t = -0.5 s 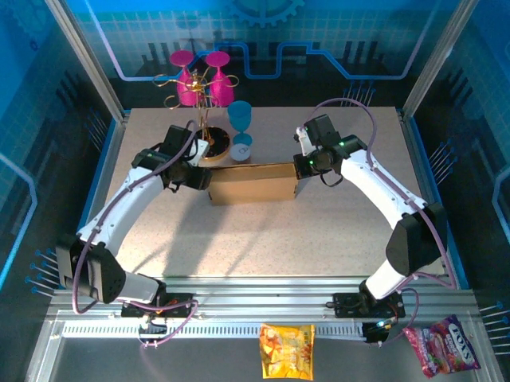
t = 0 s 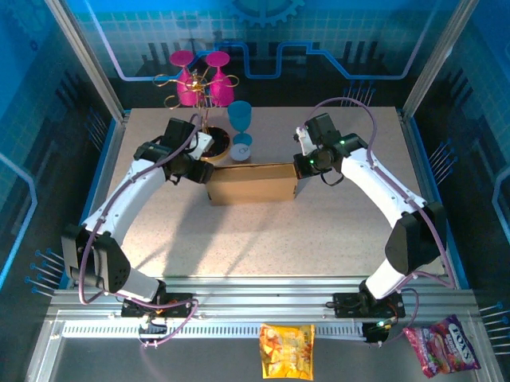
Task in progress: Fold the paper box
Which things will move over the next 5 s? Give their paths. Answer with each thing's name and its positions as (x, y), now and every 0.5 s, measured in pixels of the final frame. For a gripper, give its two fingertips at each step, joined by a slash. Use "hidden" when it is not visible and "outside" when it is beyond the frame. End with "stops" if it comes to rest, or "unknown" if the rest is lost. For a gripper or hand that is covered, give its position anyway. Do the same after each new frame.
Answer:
robot's left gripper: (192, 166)/(207, 173) (195, 168)/(202, 171) (201, 165)/(203, 166) (203, 167)/(203, 167) (204, 168)/(204, 168) (204, 171)/(204, 171) (204, 174)/(205, 174) (204, 176)/(204, 176) (204, 183)/(204, 183) stops
robot's right gripper: (298, 170)/(298, 170) (298, 170)/(298, 170) (298, 170)/(298, 170) (297, 170)/(298, 169) (297, 170)/(298, 169) (297, 169)/(297, 169) (297, 169)/(297, 169) (296, 168)/(297, 168) (296, 170)/(297, 170) (292, 163)/(305, 164) (294, 158)/(303, 172)

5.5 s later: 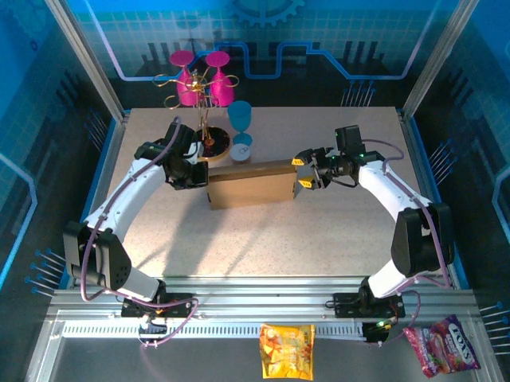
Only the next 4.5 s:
brown cardboard box: (251, 185) (251, 183) (250, 181) (250, 180) (251, 180) (252, 185) (255, 203) stops
robot's left gripper: (205, 183)/(205, 183) (200, 186)/(213, 184) (194, 180)/(204, 167) (201, 176)/(207, 163) (204, 174)/(206, 170) (205, 188)/(207, 184) (194, 219)/(209, 198) (136, 203)/(163, 188) (151, 202)/(178, 195) (162, 183)/(188, 180)
robot's right gripper: (293, 164)/(299, 179) (293, 164)/(296, 176) (294, 165)/(296, 174) (294, 165)/(296, 174) (295, 167)/(296, 172) (300, 176)/(304, 184) (320, 181)/(340, 199) (342, 187)/(372, 190) (325, 184)/(353, 179) (332, 181)/(360, 178)

